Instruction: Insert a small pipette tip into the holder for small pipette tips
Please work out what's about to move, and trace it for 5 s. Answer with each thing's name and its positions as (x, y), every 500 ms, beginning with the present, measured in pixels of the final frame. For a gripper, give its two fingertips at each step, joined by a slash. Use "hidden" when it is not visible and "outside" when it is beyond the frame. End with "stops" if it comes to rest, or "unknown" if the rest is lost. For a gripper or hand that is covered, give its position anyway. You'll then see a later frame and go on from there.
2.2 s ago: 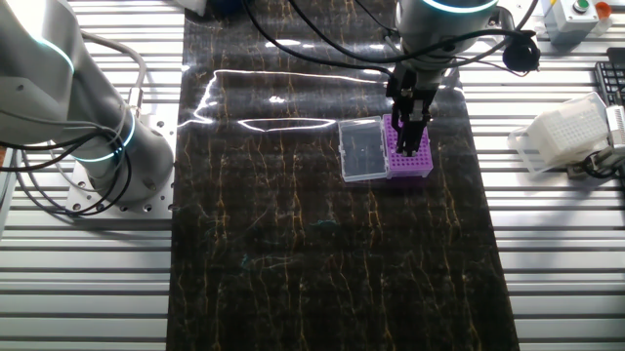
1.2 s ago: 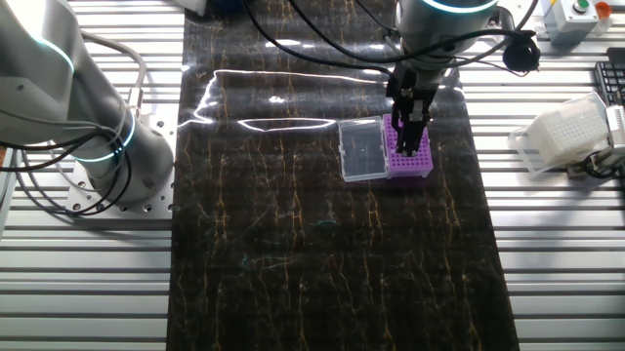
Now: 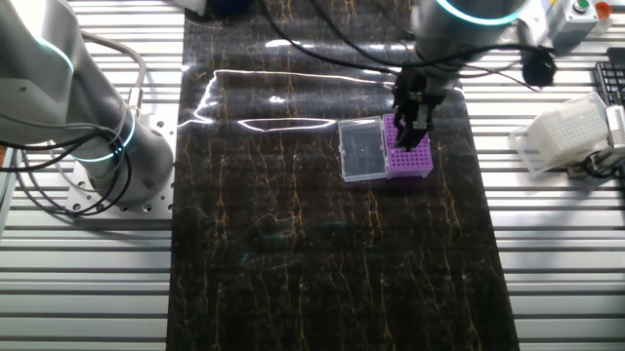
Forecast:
gripper: (398, 109)/(400, 144) (395, 121)/(396, 135) (397, 128)/(397, 128) (398, 128)/(398, 128) (407, 124)/(407, 124) (423, 110)/(423, 110) (435, 94)/(435, 94) (445, 77)/(445, 77) (453, 63)/(453, 63) (458, 45)/(458, 45) (460, 37)/(460, 37)

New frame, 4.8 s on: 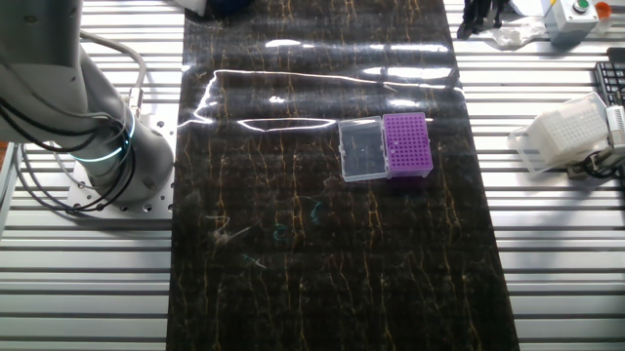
gripper: (459, 37)/(459, 37) (460, 37)/(460, 37) (460, 37)/(460, 37) (458, 39)/(458, 39) (460, 38)/(460, 38) (458, 39)/(458, 39) (460, 38)/(460, 38) (449, 22)/(449, 22) (432, 23)/(432, 23) (415, 35)/(415, 35) (406, 49)/(406, 49)

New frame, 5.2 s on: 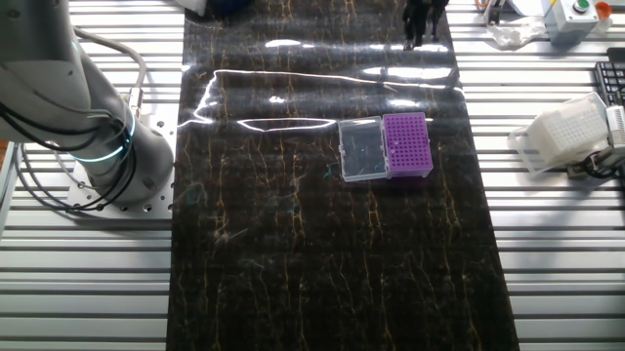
gripper: (407, 55)/(407, 55) (404, 64)/(404, 64) (400, 73)/(400, 73) (396, 81)/(396, 81) (394, 83)/(394, 83) (393, 84)/(393, 84) (391, 86)/(391, 86) (388, 85)/(387, 91) stops

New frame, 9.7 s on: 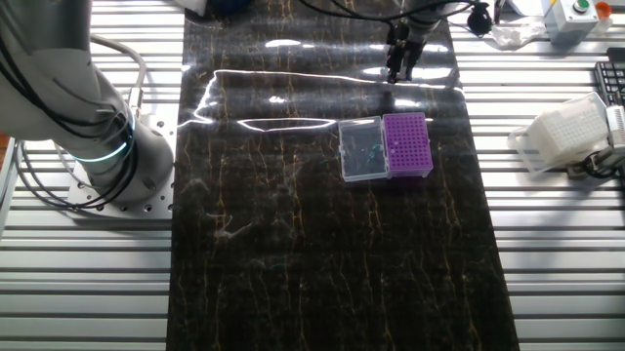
small clear pipette tip: (393, 83) (398, 84) (404, 86) (408, 87) (412, 92) (408, 105) (402, 119) (400, 134) (400, 139) stops
gripper: (392, 83)/(392, 84) (395, 84)/(395, 85) (399, 87)/(400, 88) (410, 86)/(410, 87) (413, 91)/(413, 92) (407, 104)/(408, 105) (401, 116)/(402, 117) (399, 134)/(400, 135) stops

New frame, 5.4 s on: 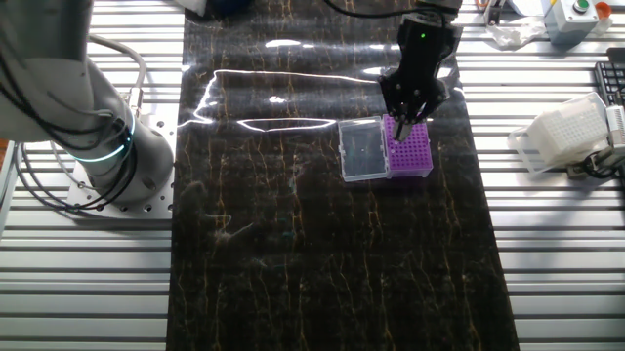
small clear pipette tip: (398, 141) (400, 143) (399, 153) (400, 160) stops
gripper: (400, 139)/(401, 140) (402, 142)/(403, 143) (400, 155)/(401, 155) (401, 160)/(403, 160) (402, 161)/(404, 162) (402, 162)/(404, 162) (403, 161)/(405, 161) (405, 159)/(407, 159) (405, 159)/(407, 159) (403, 159)/(405, 159) (399, 162)/(400, 162)

